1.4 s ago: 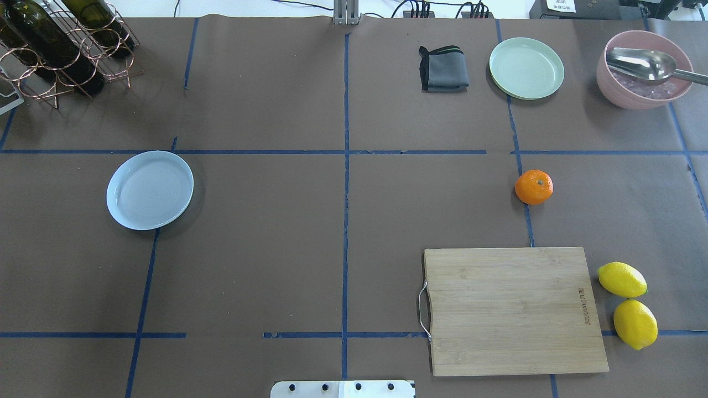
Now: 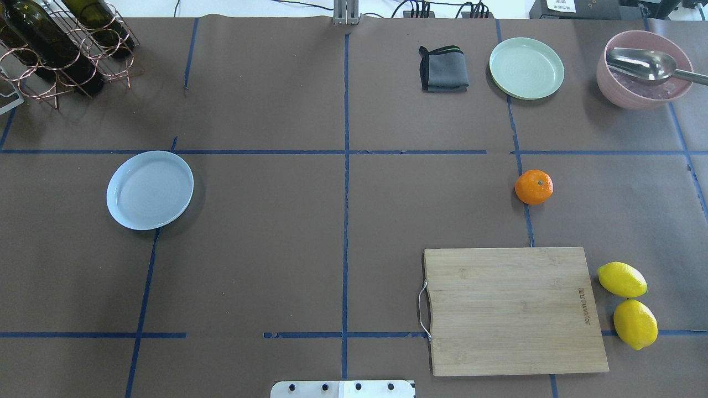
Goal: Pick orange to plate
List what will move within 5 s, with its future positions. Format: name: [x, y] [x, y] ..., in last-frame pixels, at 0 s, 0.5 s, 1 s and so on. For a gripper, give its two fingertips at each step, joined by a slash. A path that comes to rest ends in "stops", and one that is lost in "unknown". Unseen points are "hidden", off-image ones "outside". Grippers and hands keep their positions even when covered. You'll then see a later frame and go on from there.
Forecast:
light blue plate: [150, 190] [150, 190] [150, 190] [150, 190] [150, 190] [151, 190] [152, 190] [155, 189] [170, 179] [242, 159] [320, 156]
robot's left gripper: outside outside outside outside outside/[30, 170] [79, 187]/[99, 182] [107, 193]/[125, 188] [119, 191]/[120, 190] [129, 185]/[130, 185] [195, 153]/[196, 152] [280, 165]/[281, 165]

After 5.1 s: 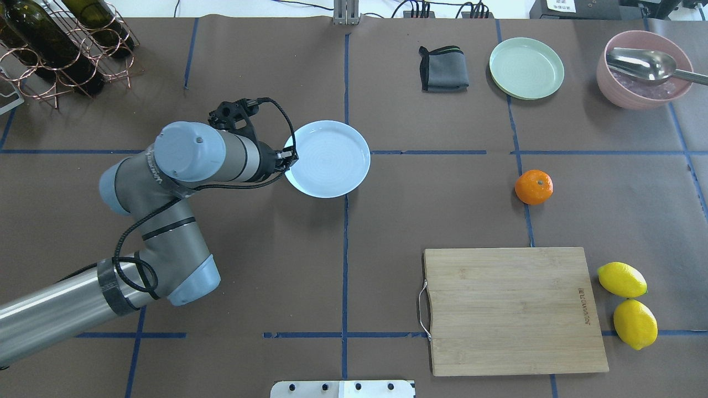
light blue plate: [327, 159] [336, 171] [344, 183] [347, 189] stops
robot's left gripper: [285, 167]/[286, 167] [304, 185]/[305, 185] [306, 196]/[311, 195] [287, 193]/[316, 186] [212, 162]/[255, 161] [91, 122]/[138, 122] outside outside outside stops
robot's right gripper: outside outside outside outside outside outside [679, 131]/outside [621, 123]/[656, 105] [544, 142]/[582, 128] [519, 166]/[556, 153] [519, 177]/[555, 164]

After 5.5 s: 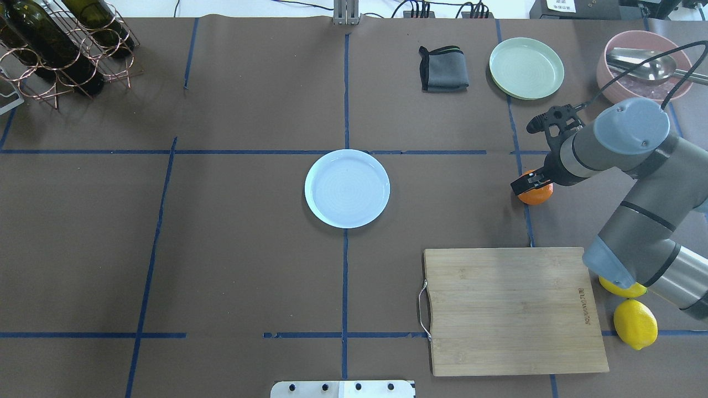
orange: [534, 187] [534, 187] [518, 180] [462, 163] [380, 168] [342, 177] [347, 182] stops
robot's right gripper: [517, 190]/[552, 176] [515, 197]/[550, 183] [506, 192]/[534, 181] [445, 171]/[475, 162] [361, 172]/[394, 167] [326, 182]/[358, 177] [332, 186]/[363, 181] [332, 190]/[364, 185] [324, 185]/[363, 179] [354, 130]/[397, 122] [484, 87]/[526, 72]

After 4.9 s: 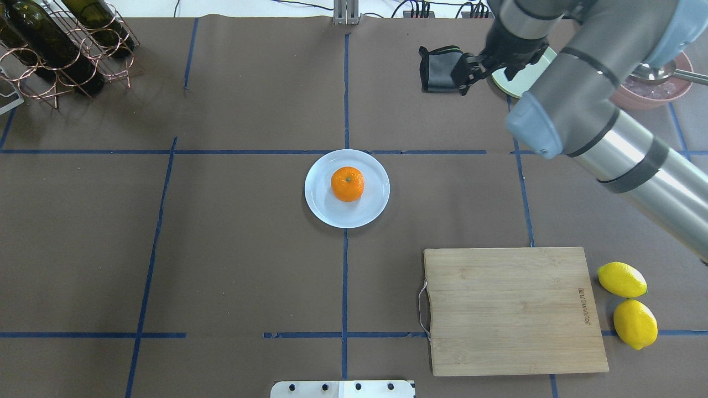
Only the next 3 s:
robot's right gripper: [461, 92]/[504, 79] [601, 88]/[642, 71] outside outside stops

